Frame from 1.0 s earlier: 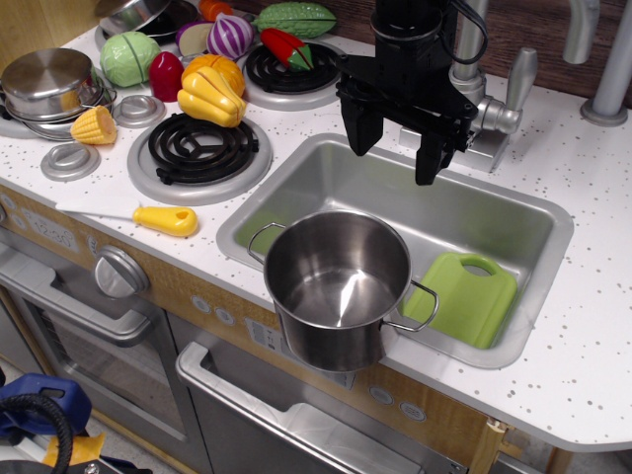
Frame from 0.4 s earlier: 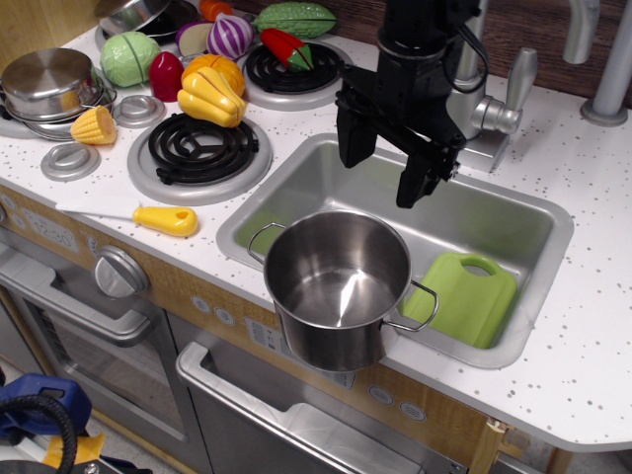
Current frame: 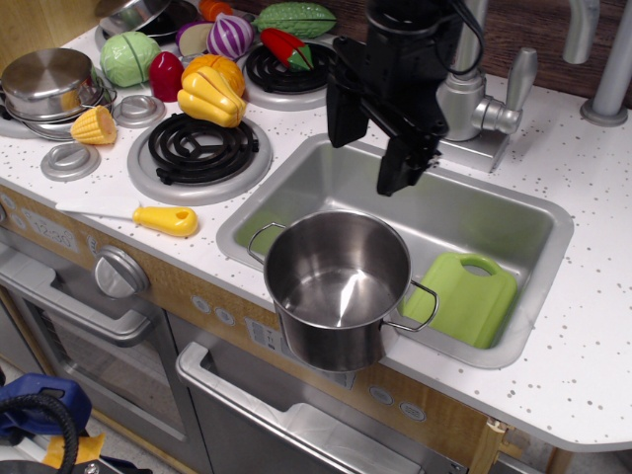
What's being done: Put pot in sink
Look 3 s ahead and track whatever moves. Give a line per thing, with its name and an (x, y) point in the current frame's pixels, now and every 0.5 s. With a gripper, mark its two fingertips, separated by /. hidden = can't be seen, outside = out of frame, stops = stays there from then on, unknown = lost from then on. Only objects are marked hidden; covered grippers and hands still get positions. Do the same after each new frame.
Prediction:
steel pot with two handles: (338, 289) (338, 289) (338, 289) (346, 273) (354, 256) (365, 246) (376, 236)
black robot gripper: (338, 145)/(385, 194) (314, 183)/(356, 231) (295, 212)/(333, 261) (305, 215)/(327, 243) (315, 218)/(322, 225) (331, 207)/(338, 214) (348, 197)/(354, 203)

